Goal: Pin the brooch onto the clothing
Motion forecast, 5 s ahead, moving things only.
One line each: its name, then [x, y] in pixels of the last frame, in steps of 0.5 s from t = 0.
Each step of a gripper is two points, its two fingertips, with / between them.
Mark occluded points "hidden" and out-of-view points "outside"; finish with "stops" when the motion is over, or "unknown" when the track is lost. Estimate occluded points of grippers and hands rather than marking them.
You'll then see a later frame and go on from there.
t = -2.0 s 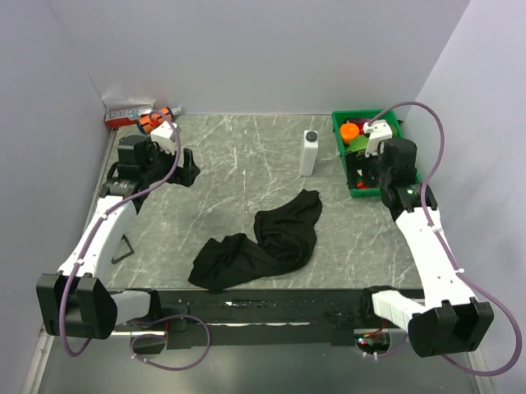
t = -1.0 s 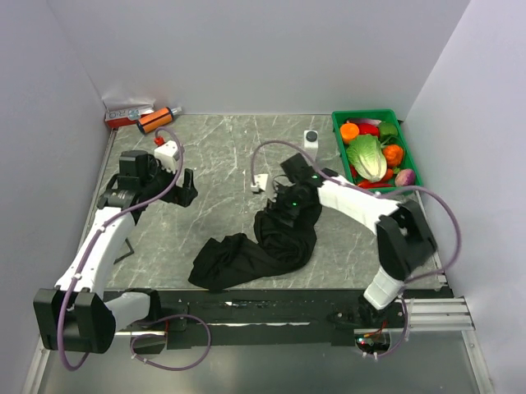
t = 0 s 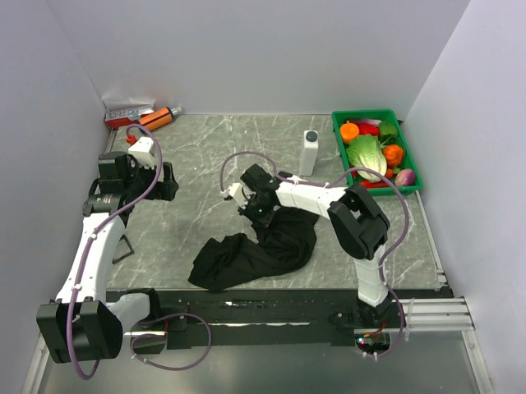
black printed T-shirt: [261, 245] [218, 219] [241, 244] [244, 248] [244, 247] [246, 242] [247, 239] stops
robot's left gripper: [149, 181]/[177, 185] [148, 167]/[176, 170] [153, 168]/[180, 171] [160, 186]/[183, 196] [157, 191]/[182, 199] [155, 187]/[181, 194] [158, 188]/[182, 196] [172, 212]/[189, 228] [174, 196]/[194, 204] [170, 191]/[192, 199] [170, 189]/[192, 195]
robot's right gripper: [257, 227]/[257, 227] [222, 152]/[222, 152] [312, 216]/[315, 213] [289, 243]/[287, 234] [266, 282]/[258, 272] [255, 259]/[251, 252] [265, 239]/[262, 229] [276, 273]/[269, 261] [221, 291]/[214, 282] [221, 297]/[211, 288] [219, 288]/[219, 288]

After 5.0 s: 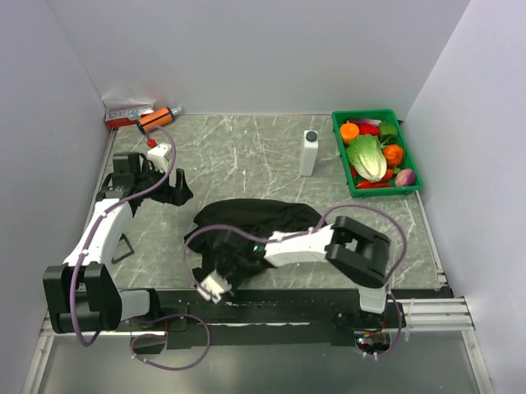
black printed T-shirt: [247, 237] [259, 209] [272, 201] [273, 191] [246, 166] [244, 214] [244, 219] [244, 219] [244, 219] [244, 218] [234, 191]
robot's left gripper: [170, 187]/[192, 194] [171, 179]/[191, 191] [203, 209]/[215, 224] [207, 202]/[207, 202] [164, 193]/[164, 194] [170, 196]/[179, 210] [207, 171]/[215, 177] [223, 164]/[231, 168] [217, 170]/[227, 175] [221, 171]/[226, 174] [197, 152]/[197, 152]
robot's right gripper: [219, 284]/[219, 284] [262, 134]/[262, 134] [287, 119]/[287, 119] [300, 95]/[300, 95] [325, 93]/[325, 93] [319, 181]/[319, 181] [317, 178]/[317, 178] [318, 178]/[318, 178] [318, 176]/[318, 176] [318, 176]/[318, 176] [320, 127]/[320, 127]

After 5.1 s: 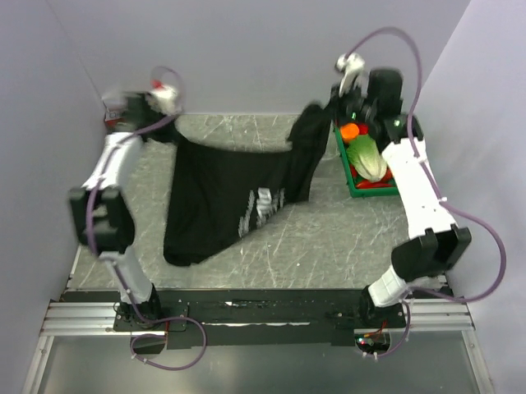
black printed T-shirt: [233, 187] [242, 129] [234, 128] [231, 188] [227, 227] [219, 208] [220, 200] stops
round brooch: hidden [259, 151] [277, 168] [270, 244] [267, 257] [266, 227] [260, 215] [260, 213] hidden hidden hidden
robot's left gripper: [180, 135]/[180, 135] [101, 58]/[101, 58] [53, 29]/[53, 29] [80, 72]/[80, 72] [142, 148]/[142, 148] [136, 141]/[136, 141] [129, 114]/[144, 117] [165, 158]/[182, 161] [173, 183]/[189, 184] stops
robot's right gripper: [324, 111]/[324, 111] [339, 60]/[339, 60] [391, 48]/[391, 48] [356, 83]/[356, 83] [278, 135]/[278, 135] [271, 114]/[271, 114] [266, 121]/[277, 108] [259, 185]/[261, 162] [257, 228]/[252, 211] [260, 215]/[257, 204] [261, 217]/[258, 205]

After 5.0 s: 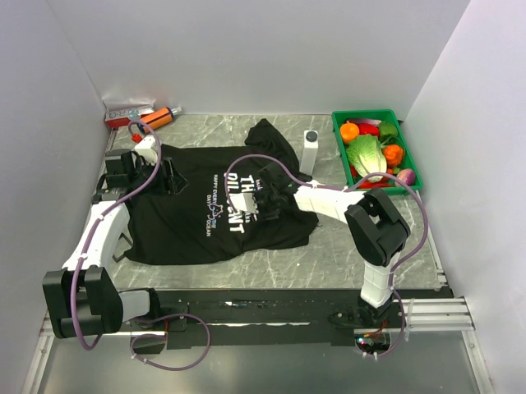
round brooch: hidden hidden hidden hidden [260, 207] [265, 211] [269, 216] [270, 217] [270, 218] [271, 216] [269, 214]
robot's left gripper: [171, 181]/[187, 182] [172, 181]/[187, 182] [170, 181]/[186, 182] [170, 181]/[186, 182] [179, 182]/[192, 184] [232, 204]/[239, 211] [252, 211]/[255, 216] [265, 209]/[266, 212] [265, 213]/[265, 216] stops
robot's right gripper: [260, 216]/[257, 204] [262, 220]/[258, 208] [260, 213]/[258, 203] [256, 205]/[255, 202] [254, 208]/[254, 208] [263, 212]/[263, 212] [267, 212]/[267, 212] [268, 215]/[268, 215] [268, 215]/[268, 215] [269, 213]/[269, 213] [277, 210]/[280, 204]

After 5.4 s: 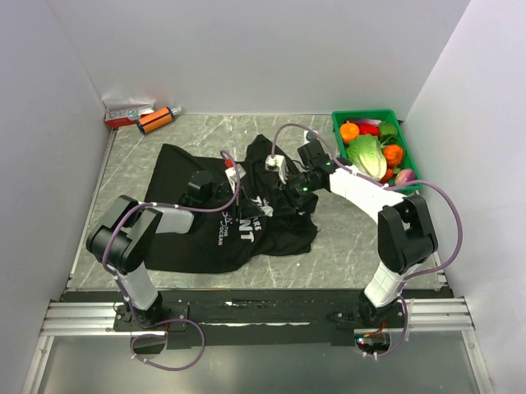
round brooch: [268, 211] [266, 210] [264, 208] [263, 208] [267, 210] [263, 207] hidden hidden [248, 163] [246, 154] [247, 158]
robot's left gripper: [264, 213]/[264, 213] [265, 212]/[265, 212] [265, 212]/[265, 212] [264, 212]/[264, 212] [266, 213]/[266, 213] [253, 208]/[253, 208] [247, 207]/[247, 207] [243, 205]/[243, 205] [241, 177]/[241, 177] [244, 159]/[244, 159] [244, 163]/[244, 163]
robot's right gripper: [273, 214]/[275, 207] [269, 216]/[270, 211] [268, 214]/[269, 211] [266, 213]/[267, 212] [277, 210]/[279, 202] [284, 223]/[286, 215] [285, 226]/[288, 217] [280, 226]/[283, 218] [277, 211]/[279, 202] [260, 176]/[262, 167] [254, 173]/[256, 167]

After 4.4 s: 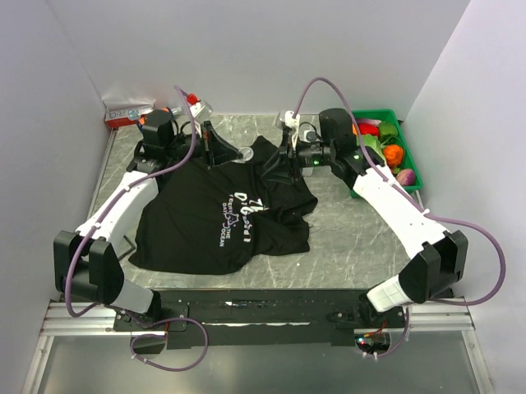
round brooch: [246, 154] [246, 157] [247, 160] [247, 161] [247, 161] [247, 161] [252, 162] stops
robot's left gripper: [243, 155]/[243, 155] [244, 162]/[244, 162] [244, 162]/[244, 162] [244, 162]/[244, 162] [244, 162]/[244, 162] [245, 163]/[245, 163] [244, 161]/[245, 166] [251, 166]/[251, 173] [256, 164]/[256, 168] stops
robot's right gripper: [262, 176]/[264, 167] [256, 174]/[257, 167] [252, 172]/[252, 166] [250, 170]/[250, 167] [250, 168]/[250, 167] [250, 167]/[250, 165] [253, 167]/[253, 167] stops

